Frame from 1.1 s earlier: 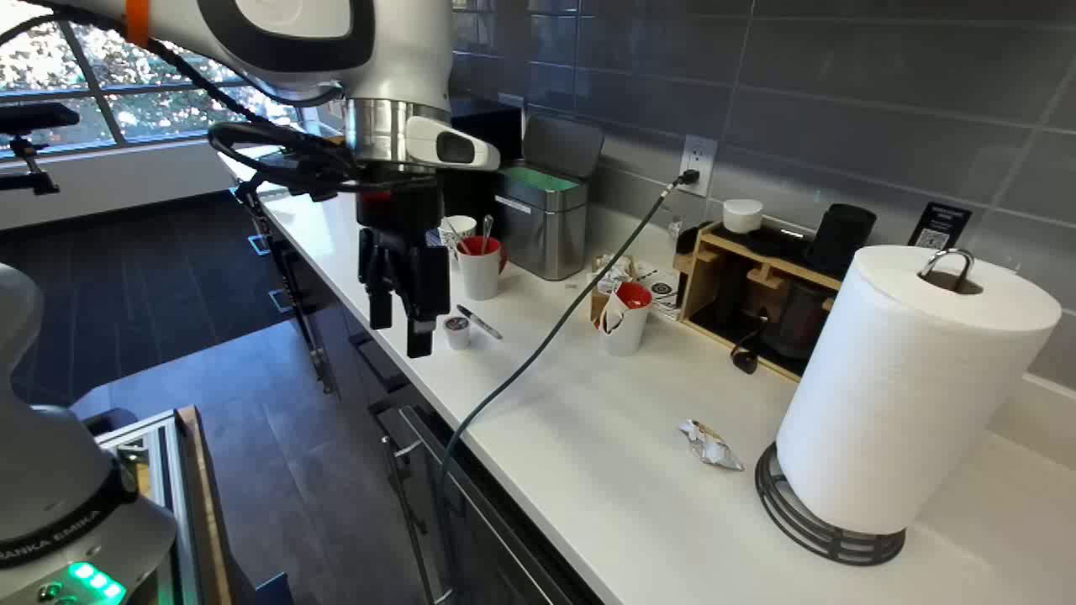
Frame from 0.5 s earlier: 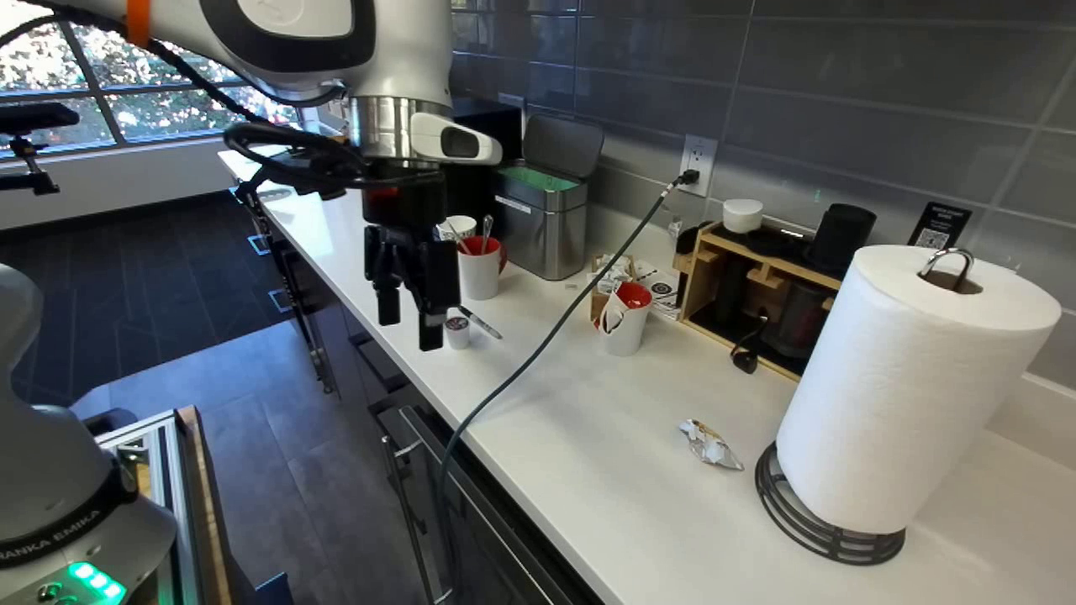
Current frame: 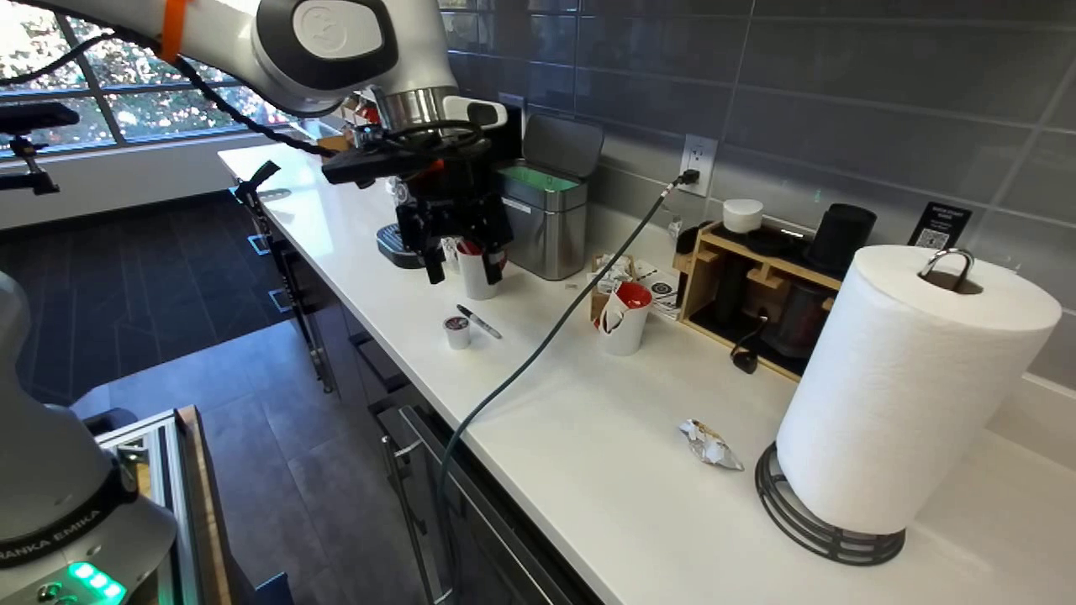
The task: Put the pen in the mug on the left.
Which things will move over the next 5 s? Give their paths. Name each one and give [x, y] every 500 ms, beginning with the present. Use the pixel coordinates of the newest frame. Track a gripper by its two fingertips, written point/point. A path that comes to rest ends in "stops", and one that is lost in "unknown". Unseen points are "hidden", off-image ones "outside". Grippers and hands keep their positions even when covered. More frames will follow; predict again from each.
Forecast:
gray pen with black cap: [479, 321] [479, 321] [479, 321] [479, 321] [479, 321] [479, 321] [479, 321] [479, 321] [481, 293] [482, 258] [484, 223]
gripper: [494, 284]/[441, 285] [508, 247]/[455, 260] [495, 246]/[445, 263] [488, 240]/[442, 262] [468, 260]/[430, 283] [473, 283]/[439, 303] [469, 301]/[451, 309] [474, 307]/[457, 315] [470, 314]/[464, 318] [486, 268]/[480, 271] [480, 209]/[474, 212]

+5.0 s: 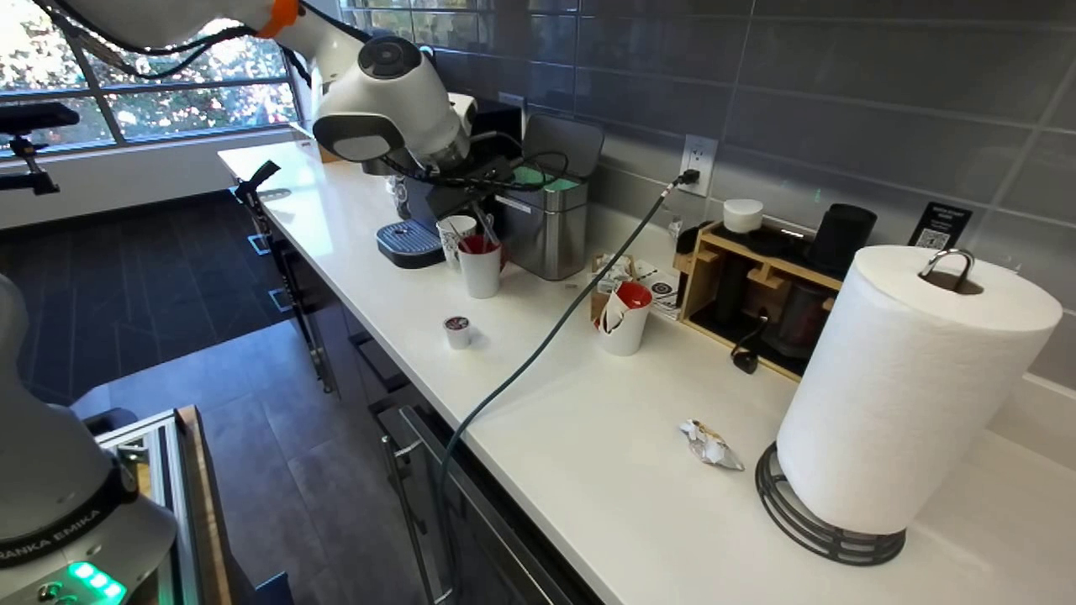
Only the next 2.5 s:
gray pen with black cap: [484, 223] [481, 225] hidden hidden hidden [479, 252]
gripper: [480, 209]/[474, 212] [465, 164]/[459, 168] [462, 197]/[455, 200] [480, 204]/[453, 214] [459, 188]/[419, 212] [393, 222]/[358, 256]

